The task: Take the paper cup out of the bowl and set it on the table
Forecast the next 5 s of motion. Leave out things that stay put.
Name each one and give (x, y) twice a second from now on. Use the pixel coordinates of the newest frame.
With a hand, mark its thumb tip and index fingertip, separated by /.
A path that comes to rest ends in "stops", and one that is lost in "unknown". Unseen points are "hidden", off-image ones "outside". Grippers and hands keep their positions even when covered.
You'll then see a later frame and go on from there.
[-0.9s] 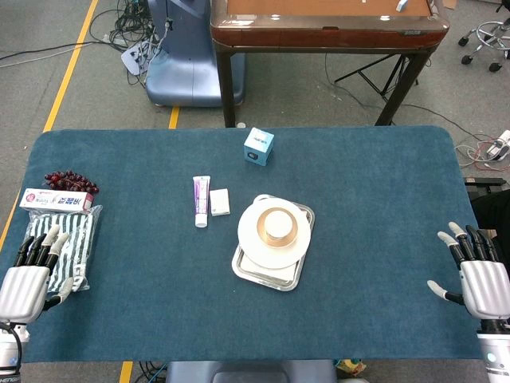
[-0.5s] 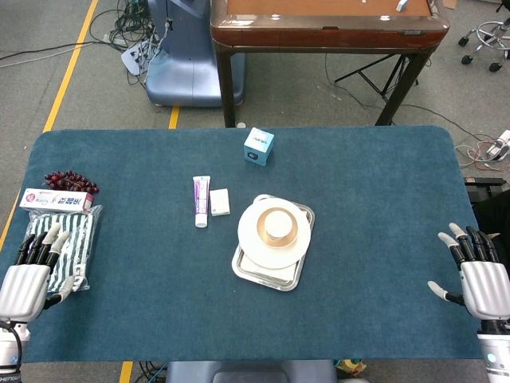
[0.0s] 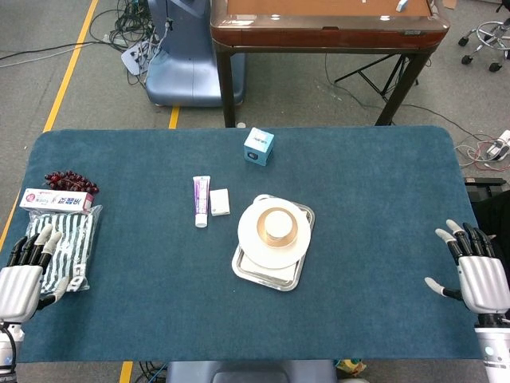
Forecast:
white paper cup: (278, 226) (278, 226) (278, 226) (278, 226) (278, 226) (278, 226) (278, 226) (280, 227) (282, 221) (285, 207) (297, 194)
left robot hand: (67, 278)/(60, 233) (63, 276)/(56, 232) (55, 274)/(44, 229) (50, 272)/(38, 228) (46, 271)/(33, 226) (42, 270)/(29, 225) (40, 271)/(25, 226) (41, 271)/(26, 227) (41, 272)/(28, 227) stops
right robot hand: (426, 279)/(437, 231) (412, 263)/(417, 214) (372, 248)/(368, 202) (345, 244)/(336, 200) (318, 243)/(307, 202) (297, 242)/(284, 204) (286, 242)/(273, 205) (283, 240)/(275, 206) (285, 233)/(277, 203) (287, 219)/(281, 189) (299, 207)/(293, 177)

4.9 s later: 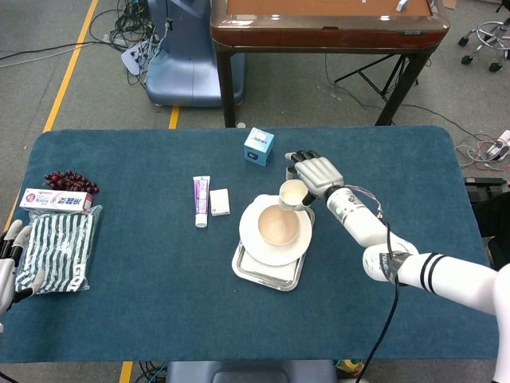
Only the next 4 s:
white paper cup: (292, 195) (316, 193) (337, 201) (354, 208) (349, 215) (341, 217) stops
right robot hand: (294, 207)/(288, 178) (317, 206)/(312, 176) (339, 213)/(335, 184) (356, 220)/(351, 191) (350, 227)/(346, 198) (344, 228)/(337, 198) (347, 228)/(336, 188) (357, 228)/(342, 181) (385, 246)/(371, 192)

